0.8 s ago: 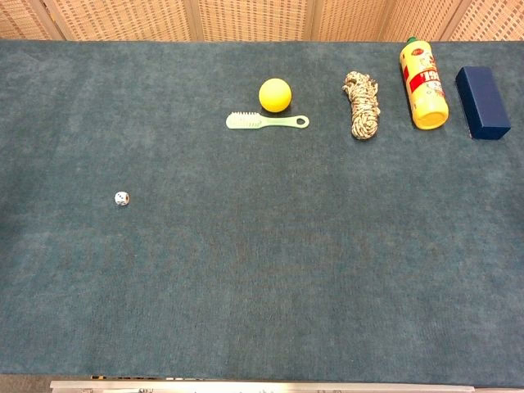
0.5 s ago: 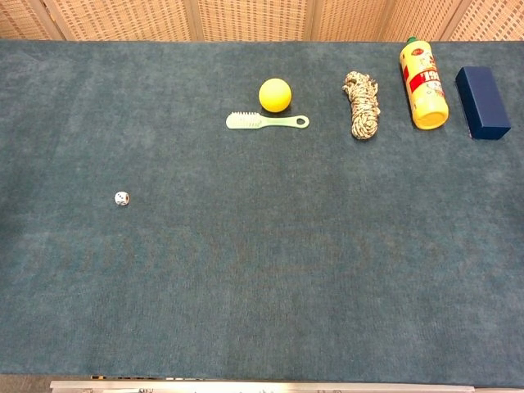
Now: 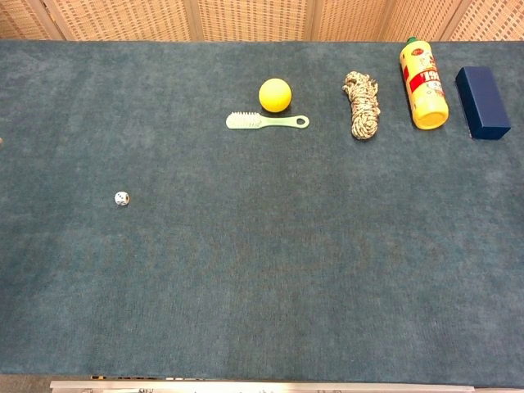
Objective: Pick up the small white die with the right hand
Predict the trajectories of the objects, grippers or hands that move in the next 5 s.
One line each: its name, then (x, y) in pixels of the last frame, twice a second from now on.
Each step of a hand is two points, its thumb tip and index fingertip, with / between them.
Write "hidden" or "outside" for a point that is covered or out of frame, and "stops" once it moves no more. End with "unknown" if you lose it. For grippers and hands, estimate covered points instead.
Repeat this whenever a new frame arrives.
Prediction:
left robot hand: outside (46, 225)/(95, 186) (66, 227)/(127, 212) (79, 213)/(135, 201) (87, 210)/(136, 202) (96, 205)/(139, 196) (93, 202)/(134, 194) (95, 204)/(135, 197) (94, 206)/(133, 198) (91, 206)/(129, 199) (88, 205)/(125, 198)

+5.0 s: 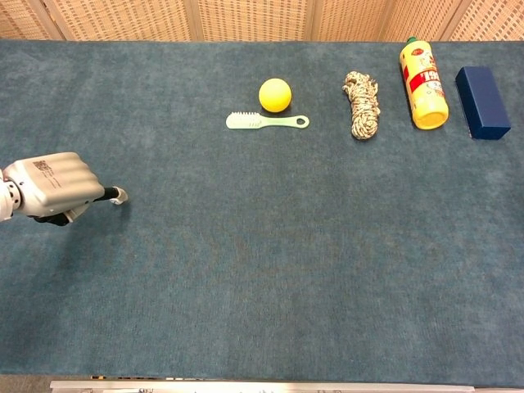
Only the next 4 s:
small white die: (117, 197) (111, 196) (106, 196) (106, 196) (106, 196) (103, 195) (97, 192) (91, 190) (86, 190)
left robot hand: (88, 205)/(125, 198) (82, 201)/(120, 195) (78, 197)/(115, 191) (81, 202)/(118, 196) (82, 205)/(118, 198) (76, 204)/(111, 197) (69, 201)/(104, 195) (60, 196)/(97, 189) (53, 191)/(88, 183)

